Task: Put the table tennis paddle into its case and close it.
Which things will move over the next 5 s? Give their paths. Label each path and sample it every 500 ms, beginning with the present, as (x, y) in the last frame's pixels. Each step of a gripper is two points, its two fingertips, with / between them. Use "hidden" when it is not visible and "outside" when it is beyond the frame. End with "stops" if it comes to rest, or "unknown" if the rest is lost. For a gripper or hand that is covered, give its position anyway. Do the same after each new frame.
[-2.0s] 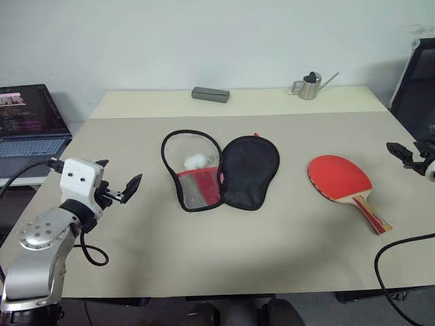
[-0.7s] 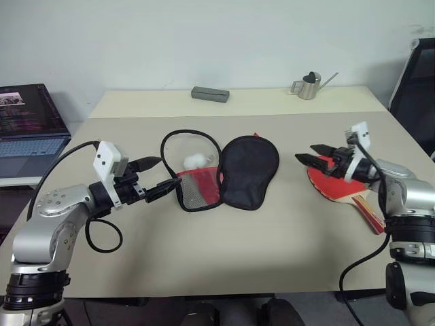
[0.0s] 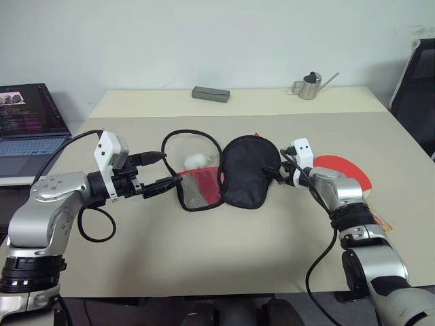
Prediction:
left gripper: (167, 155)/(183, 178) (167, 155)/(183, 178) (167, 157)/(183, 180) (167, 161)/(183, 184) (171, 166)/(185, 190) (174, 167)/(188, 193) (180, 166)/(193, 192) (191, 165)/(202, 192) (202, 164)/(211, 192) (207, 164)/(215, 192) (207, 164)/(215, 192)
right gripper: (262, 170)/(271, 171) (260, 169)/(267, 172) (262, 168)/(265, 170) (266, 162)/(268, 165) (271, 153)/(273, 156) (271, 152)/(274, 155) (279, 157)/(286, 160) (309, 180)/(321, 177) (339, 203)/(355, 195) (352, 212)/(370, 203) (344, 207)/(360, 199)

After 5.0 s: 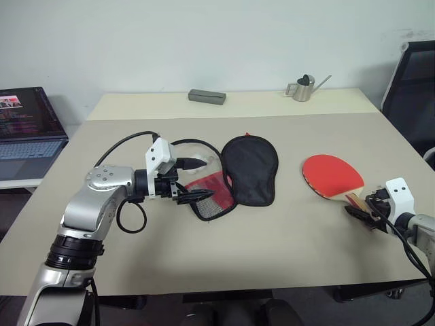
red table tennis paddle: (337, 185) (327, 176) (303, 153) (258, 155) (253, 156) (249, 156) (246, 160) (256, 162) stops
left gripper: (207, 164)/(215, 192) (198, 163)/(208, 190) (180, 157)/(193, 182) (171, 153)/(186, 178) (171, 153)/(186, 178) (171, 153)/(186, 178) (171, 153)/(186, 179) (172, 153)/(188, 178) (167, 153)/(184, 177) (161, 153)/(179, 175) (152, 156)/(170, 176)
right gripper: (344, 207)/(361, 199) (337, 197)/(347, 192) (313, 176)/(323, 171) (269, 179)/(279, 173) (260, 177)/(270, 172) (254, 176)/(264, 171) (253, 180)/(262, 175) (260, 181)/(271, 177) (258, 177)/(270, 170) (256, 171)/(268, 162) (264, 165)/(272, 157)

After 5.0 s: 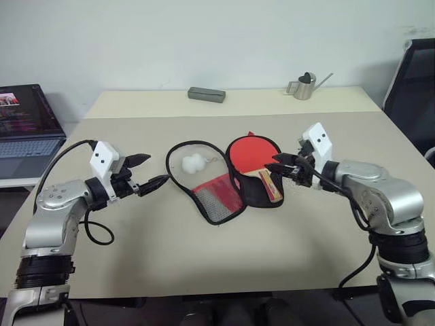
red and black paddle case: (228, 177) (229, 177) (230, 176) (236, 173) (257, 164) (260, 169) (259, 169) (257, 169) (257, 169) (256, 169) (253, 168)
left gripper: (152, 156)/(170, 176) (158, 164)/(176, 182) (172, 169)/(188, 186) (195, 165)/(208, 185) (243, 149)/(254, 172) (250, 152)/(260, 176) (236, 156)/(247, 181) (223, 161)/(234, 186) (217, 162)/(228, 188) stops
right gripper: (264, 165)/(272, 157) (282, 159)/(288, 151) (293, 157)/(298, 149) (296, 161)/(301, 153) (303, 162)/(308, 154) (302, 165)/(307, 158) (296, 171)/(301, 165) (290, 177)/(295, 172) (281, 173)/(286, 171) (273, 172)/(279, 175) (267, 173)/(272, 177)

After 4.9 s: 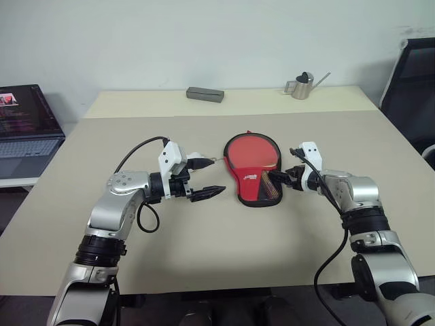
red table tennis paddle: (255, 160) (250, 160) (252, 161) (260, 175) (269, 188) (273, 199) (274, 207) stops
red and black paddle case: (254, 168) (250, 168) (253, 167) (260, 182) (269, 197) (273, 210) (275, 220) (276, 222) stops
white plush zipper charm: (193, 162) (190, 162) (190, 162) (195, 159) (207, 160) (214, 165) (218, 169) stops
left gripper: (215, 162)/(226, 187) (215, 162)/(226, 187) (205, 168)/(217, 194) (215, 188)/(222, 217) (220, 214)/(219, 249) (222, 229)/(218, 266) (222, 235)/(216, 273) (221, 236)/(216, 274) (223, 235)/(218, 274) (218, 219)/(219, 254) (206, 186)/(215, 213)
right gripper: (268, 173)/(273, 177) (262, 174)/(266, 177) (268, 175)/(271, 177) (271, 192)/(274, 194) (280, 207)/(283, 210) (285, 220)/(288, 223) (288, 230)/(291, 232) (290, 233)/(293, 236) (294, 233)/(301, 233) (288, 224)/(300, 208) (272, 215)/(286, 196)

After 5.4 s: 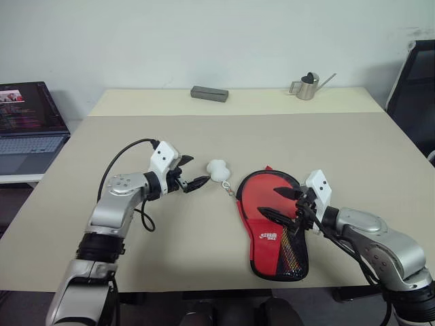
white plush zipper charm: (218, 170) (218, 171) (218, 172) (218, 173) (218, 179) (222, 179) (220, 176) (221, 179) (222, 178) (224, 174) (223, 166)
left gripper: (194, 158)/(211, 177) (201, 159)/(218, 176) (208, 162)/(225, 179) (215, 164)/(232, 181) (211, 173)/(228, 193) (215, 173)/(232, 190) (219, 176)/(223, 181) (219, 179)/(223, 184) (220, 177)/(224, 182) (222, 174)/(226, 178) (222, 167)/(226, 171)
right gripper: (257, 208)/(273, 189) (254, 208)/(271, 189) (253, 209)/(269, 191) (251, 210)/(267, 193) (249, 207)/(266, 192) (249, 207)/(267, 192) (249, 208)/(268, 192) (247, 207)/(266, 191) (244, 204)/(263, 189) (242, 202)/(262, 188) (241, 201)/(261, 188)

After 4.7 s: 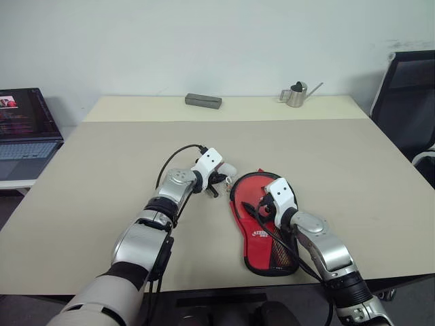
red and black paddle case: (266, 222) (266, 223) (265, 225) (267, 227) (272, 228) (272, 229) (270, 228) (268, 228) (267, 228) (269, 228) (271, 229)
white plush zipper charm: (225, 172) (224, 162) (229, 151) hidden hidden (273, 167) (281, 176) (280, 178) (278, 179) (280, 179) (282, 179)
left gripper: (223, 173)/(227, 177) (222, 163)/(227, 167) (227, 152)/(231, 156) (241, 150)/(245, 153) (260, 151)/(264, 156) (266, 161)/(271, 165) (263, 157)/(275, 174) (238, 146)/(252, 166) (205, 133)/(219, 151) (210, 152)/(220, 174) (215, 170)/(222, 198)
right gripper: (241, 202)/(261, 188) (240, 202)/(260, 188) (236, 206)/(257, 194) (230, 216)/(252, 200) (233, 217)/(256, 202) (234, 217)/(256, 202) (232, 216)/(254, 201) (229, 215)/(251, 199) (228, 215)/(250, 198) (254, 213)/(271, 192) (279, 211)/(292, 185)

